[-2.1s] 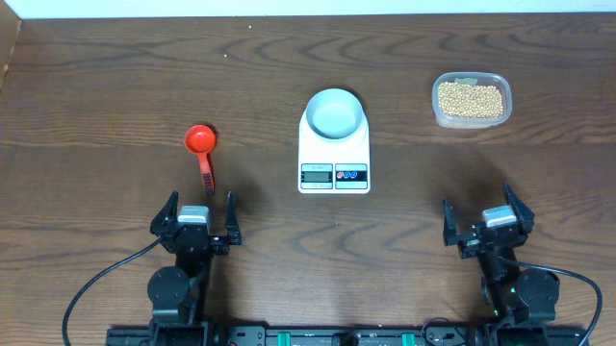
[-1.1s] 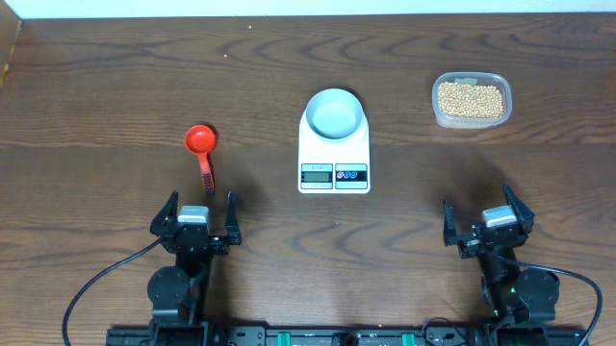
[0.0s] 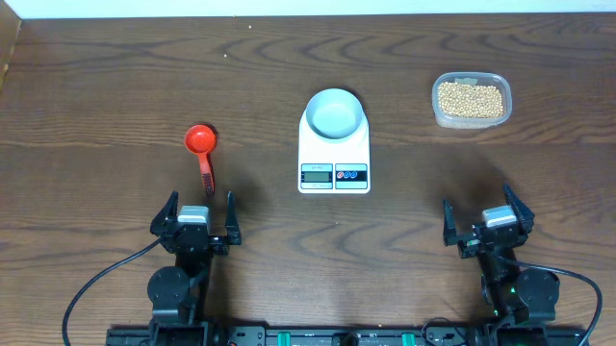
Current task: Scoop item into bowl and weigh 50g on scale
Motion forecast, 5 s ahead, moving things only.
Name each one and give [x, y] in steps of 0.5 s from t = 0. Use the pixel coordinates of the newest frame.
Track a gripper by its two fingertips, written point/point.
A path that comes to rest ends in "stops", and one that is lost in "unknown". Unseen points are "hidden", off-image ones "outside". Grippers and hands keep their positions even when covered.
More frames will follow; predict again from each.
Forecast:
red measuring scoop: [202, 152] [202, 152] [202, 152] [202, 152] [202, 152] [202, 152] [202, 152] [202, 146] [201, 132] [203, 109] [218, 83]
robot's left gripper: [178, 193]/[229, 196] [168, 176]/[223, 179] [164, 97]/[222, 104] [158, 78]/[208, 77] [173, 100]/[217, 96] [178, 126]/[210, 123] [179, 143]/[199, 142] [188, 148]/[198, 148] [194, 144]/[195, 144] [180, 95]/[181, 93] [212, 96]/[212, 94]

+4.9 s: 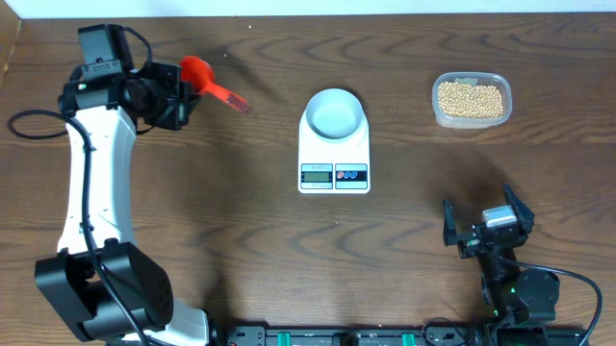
red measuring scoop: [208, 82] [261, 89] [278, 89] [282, 89] [285, 89] [290, 88] [315, 94] [321, 95] [324, 95] stops
robot's left gripper: [201, 94]/[202, 92] [249, 100]/[250, 98] [266, 98]/[266, 97] [266, 99]/[267, 98] [269, 97]/[270, 95] [269, 97]/[270, 95] [298, 104]/[298, 103] [309, 107]/[310, 105] stops
robot's right gripper: [445, 200]/[500, 187] [443, 195]/[502, 176] [432, 163]/[488, 129] [404, 104]/[440, 74] [391, 106]/[417, 78] [352, 91]/[379, 81] [344, 86]/[365, 86] [332, 100]/[345, 101] [330, 102]/[338, 103] [333, 102]/[337, 102] [336, 101]/[336, 101]

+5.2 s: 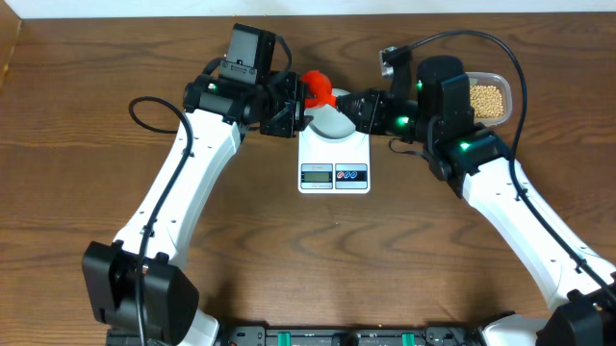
red measuring scoop: [328, 94] [339, 97] [364, 93] [403, 88] [429, 90] [430, 91] stops
robot's left gripper: [310, 115]/[312, 97] [305, 115]/[310, 95] [284, 108]/[302, 94] [276, 107]/[308, 93] [299, 129]/[333, 124] [336, 162]/[370, 166] [341, 170]/[373, 174] [343, 173]/[375, 179] stops
robot's right gripper: [339, 102]/[339, 102] [350, 107]/[350, 107] [373, 101]/[373, 101] [427, 93]/[427, 93] [438, 100]/[438, 100] [438, 101]/[438, 101] [438, 101]/[438, 101] [439, 101]/[439, 101] [439, 101]/[439, 101] [439, 103]/[439, 103] [439, 106]/[439, 106]

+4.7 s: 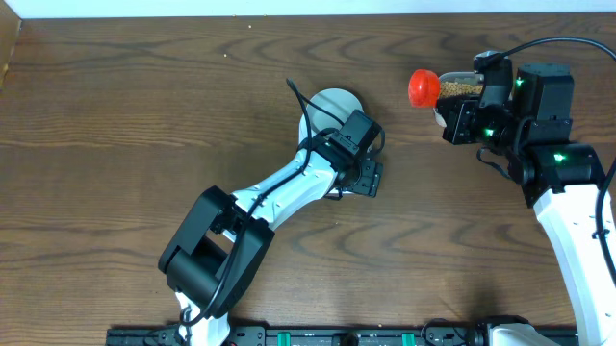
robot's left gripper: [343, 174]/[374, 182] [343, 174]/[374, 182] [340, 171]/[371, 177] [341, 172]/[372, 178] [341, 172]/[372, 179] [342, 172]/[372, 179] [345, 174]/[374, 183] [347, 173]/[378, 183] [336, 155]/[371, 167] [294, 147]/[331, 164] [277, 140]/[321, 159]

